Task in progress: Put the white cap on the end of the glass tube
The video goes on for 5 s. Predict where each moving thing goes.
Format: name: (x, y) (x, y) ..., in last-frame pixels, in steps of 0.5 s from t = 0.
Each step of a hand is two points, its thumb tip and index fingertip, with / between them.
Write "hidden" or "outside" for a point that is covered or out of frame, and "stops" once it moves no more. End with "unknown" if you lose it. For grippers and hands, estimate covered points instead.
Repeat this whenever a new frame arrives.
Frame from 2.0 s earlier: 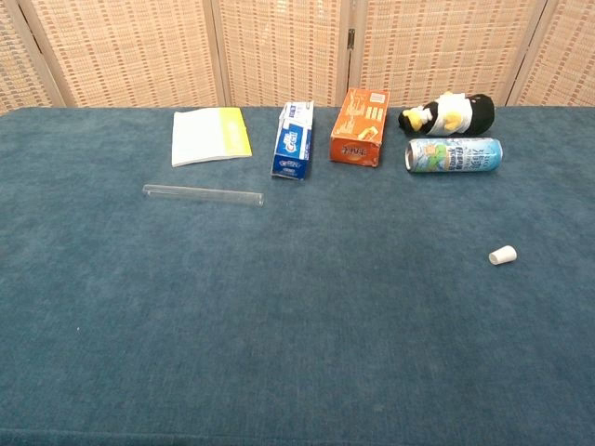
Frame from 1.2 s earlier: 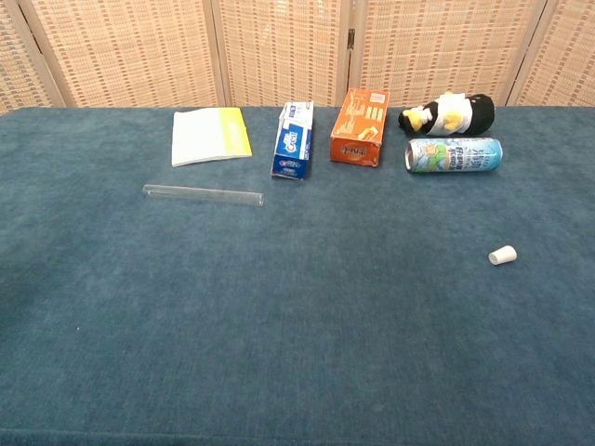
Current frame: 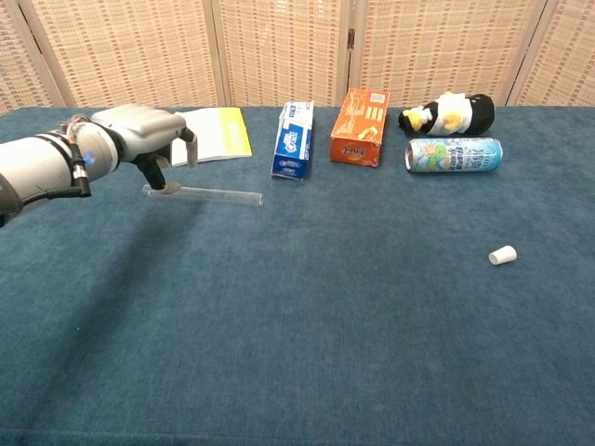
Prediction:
clear glass test tube: (203, 194) (203, 194) (203, 194) (201, 195) (198, 193) (190, 185) (168, 183) (151, 191) (148, 201) (146, 206) (140, 209)
small white cap: (503, 255) (503, 255) (503, 255) (503, 255) (503, 255) (503, 255) (503, 255) (503, 255) (503, 255) (497, 256) (488, 262)
left robot hand: (179, 187)/(192, 166) (203, 196)/(202, 181) (209, 199)/(202, 188) (210, 199)/(199, 189) (200, 200)/(196, 187) (189, 193)/(189, 180) (165, 193)/(166, 177) (148, 202)/(148, 186) (141, 211)/(142, 195) (139, 216)/(140, 201) (133, 219)/(135, 203)
right robot hand: outside outside outside outside outside outside outside (593, 240)/(561, 233) (586, 245)/(535, 243) (546, 250)/(501, 248) (542, 251)/(492, 253)

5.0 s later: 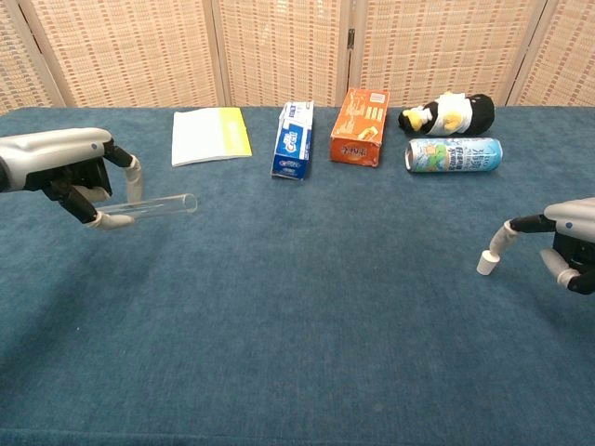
clear glass test tube: (140, 209) (130, 201) (126, 198) (126, 206) (126, 211) (126, 214) (126, 215) (133, 198) (172, 176) (217, 161) (230, 156)
small white cap: (488, 262) (488, 262) (488, 262) (488, 262) (488, 262) (488, 262) (489, 263) (479, 227) (416, 117) (330, 75) (296, 73)
left robot hand: (133, 219)/(135, 203) (125, 212)/(126, 196) (122, 209)/(123, 193) (121, 217)/(122, 202) (120, 222)/(121, 206) (121, 225)/(122, 209) (120, 226)/(121, 210) (129, 210)/(129, 194) (168, 188)/(166, 175) (213, 176)/(210, 166) (227, 171)/(222, 162)
right robot hand: (542, 251)/(492, 253) (577, 241)/(524, 203) (583, 229)/(522, 141) (521, 245)/(493, 215) (503, 266)/(480, 242) (497, 267)/(480, 249) (496, 264)/(483, 251) (487, 227)/(474, 215) (427, 117)/(415, 102) (343, 75)/(329, 57) (310, 75)/(297, 56)

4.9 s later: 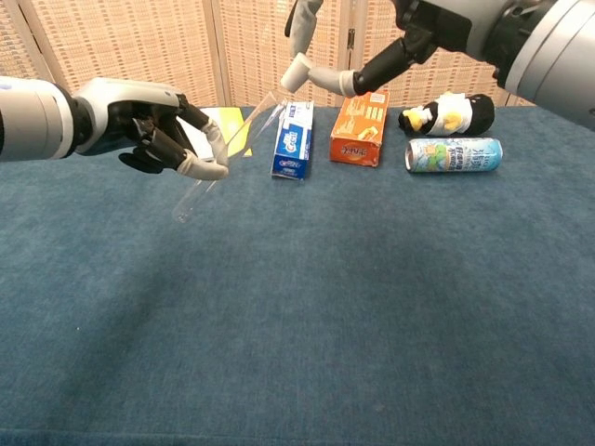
clear glass test tube: (230, 156) (232, 153) (237, 154) (238, 155) (236, 159) (227, 166) (224, 184) (240, 219) (261, 235) (270, 227) (270, 226)
small white cap: (297, 72) (294, 74) (292, 76) (287, 84) (284, 91) (295, 125) (302, 170) (311, 228) (324, 253) (329, 245) (329, 244)
left robot hand: (227, 172)/(222, 163) (228, 169)/(224, 161) (234, 168)/(229, 161) (236, 169)/(232, 162) (235, 173)/(232, 164) (227, 176)/(225, 165) (223, 193)/(223, 179) (237, 226)/(238, 212) (250, 241)/(261, 207) (172, 208)/(196, 158) (59, 168)/(82, 135)
right robot hand: (311, 74)/(297, 56) (307, 76)/(294, 58) (304, 77)/(292, 59) (299, 84)/(287, 66) (295, 90)/(284, 74) (307, 121)/(272, 40) (347, 124)/(305, 11) (405, 103)/(378, 0) (434, 104)/(416, 0) (501, 125)/(474, 21) (575, 159)/(537, 52)

